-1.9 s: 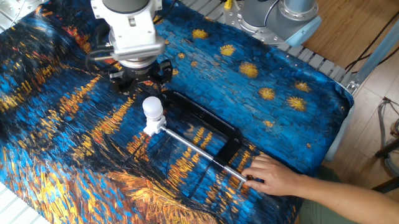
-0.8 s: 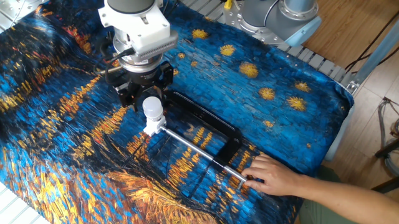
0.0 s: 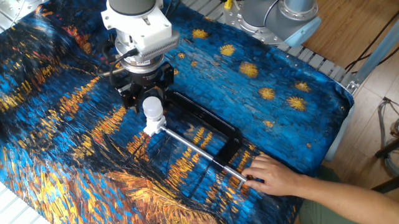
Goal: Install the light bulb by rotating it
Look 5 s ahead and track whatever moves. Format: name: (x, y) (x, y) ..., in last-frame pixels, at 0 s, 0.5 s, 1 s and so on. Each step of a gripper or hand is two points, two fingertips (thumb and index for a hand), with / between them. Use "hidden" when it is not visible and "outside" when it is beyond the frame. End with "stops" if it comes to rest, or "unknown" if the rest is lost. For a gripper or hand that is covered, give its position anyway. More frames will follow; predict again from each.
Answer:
gripper: (162, 96)/(138, 109) (161, 98)/(138, 110) (159, 101)/(138, 111) (160, 102)/(139, 111) (162, 102)/(143, 111) (162, 103)/(145, 111) (160, 105)/(147, 110) (157, 107)/(148, 110) (154, 110)/(146, 111) (151, 111)/(145, 111) (148, 111)/(143, 110)

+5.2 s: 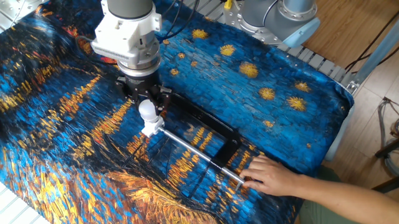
gripper: (151, 111)/(140, 108) (165, 108)/(141, 103) (168, 106)/(144, 104) (163, 107)/(143, 103) (159, 110)/(144, 105) (150, 109)/(143, 107) (144, 112)/(140, 110) (147, 113)/(144, 113) (149, 109)/(147, 109) (149, 102)/(147, 102) (149, 102)/(148, 102)

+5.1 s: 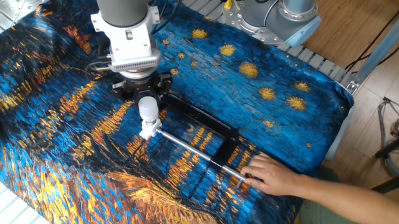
hand on the right: (245, 180)/(241, 172) (245, 181)/(241, 173) (244, 179)/(239, 171) (233, 166)/(226, 158) (221, 155)/(214, 151) (224, 157)/(214, 152) (227, 159)/(213, 152) stops
hand on the left: outside outside (259, 187)/(241, 191) (209, 154)/(191, 157) stops
gripper: (149, 103)/(148, 103) (149, 105)/(148, 105) (148, 108)/(148, 108) (148, 110)/(148, 110) (148, 111)/(148, 111) (147, 110)/(147, 110) (146, 110)/(145, 110) (144, 110)/(144, 110) (146, 112)/(145, 112) (144, 111)/(143, 111) (140, 111)/(139, 111)

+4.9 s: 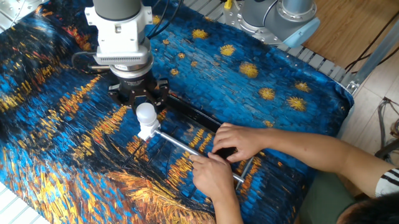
white light bulb: (147, 114) (146, 115) (145, 115) (143, 116) (141, 116) (140, 112) (138, 112) (133, 119) (129, 126) (130, 129) (135, 125)
gripper: (141, 111)/(140, 111) (138, 112)/(137, 112) (136, 112)/(136, 111) (135, 114)/(135, 113) (137, 113)/(136, 113) (140, 107)/(140, 107) (140, 107)/(139, 107) (134, 117)/(133, 116) (128, 124)/(128, 124) (130, 126)/(130, 125) (136, 122)/(135, 122)

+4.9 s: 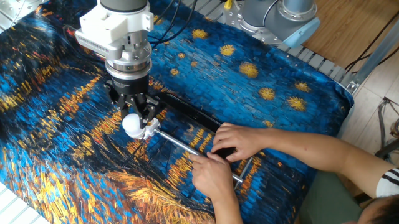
white light bulb: (133, 126) (140, 121) (141, 117) (140, 111) (143, 107) (146, 104) (145, 106) stops
gripper: (135, 123)/(134, 123) (141, 116)/(141, 116) (143, 110)/(143, 110) (142, 105)/(141, 105) (145, 101)/(145, 101) (148, 96)/(148, 96) (143, 101)/(143, 101) stops

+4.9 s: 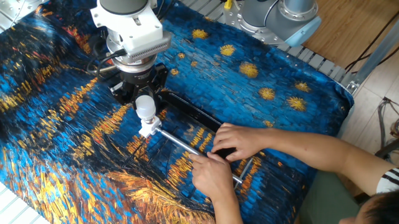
gripper: (144, 102)/(144, 102) (145, 103)/(144, 103) (145, 104)/(145, 104) (146, 105)/(145, 105) (147, 106)/(146, 106) (147, 107)/(147, 108) (146, 111)/(146, 111) (143, 112)/(143, 112) (152, 103)/(129, 104) (157, 95)/(128, 99) (160, 93)/(137, 98)

